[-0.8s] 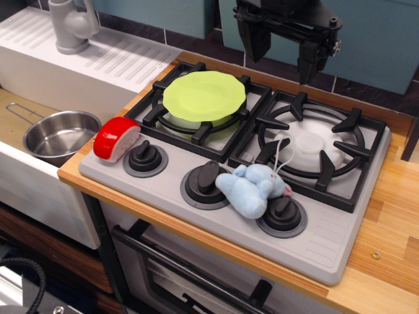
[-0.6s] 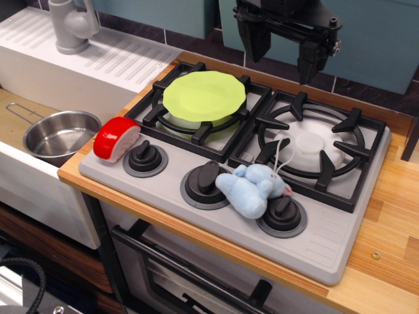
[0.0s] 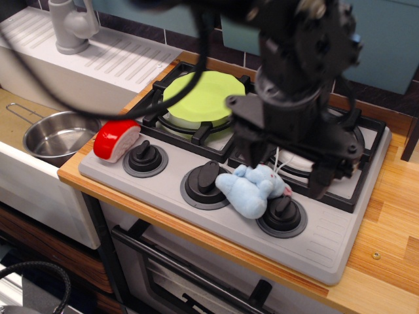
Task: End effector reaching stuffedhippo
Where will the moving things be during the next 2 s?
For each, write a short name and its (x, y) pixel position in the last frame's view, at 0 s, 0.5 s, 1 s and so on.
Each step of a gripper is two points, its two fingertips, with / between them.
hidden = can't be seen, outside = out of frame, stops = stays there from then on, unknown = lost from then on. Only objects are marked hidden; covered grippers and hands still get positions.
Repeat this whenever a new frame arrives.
black robot gripper: (251, 167)/(316, 198) (256, 200)/(320, 233) (248, 193)/(305, 224) (240, 187)/(290, 215) (232, 180)/(275, 206)

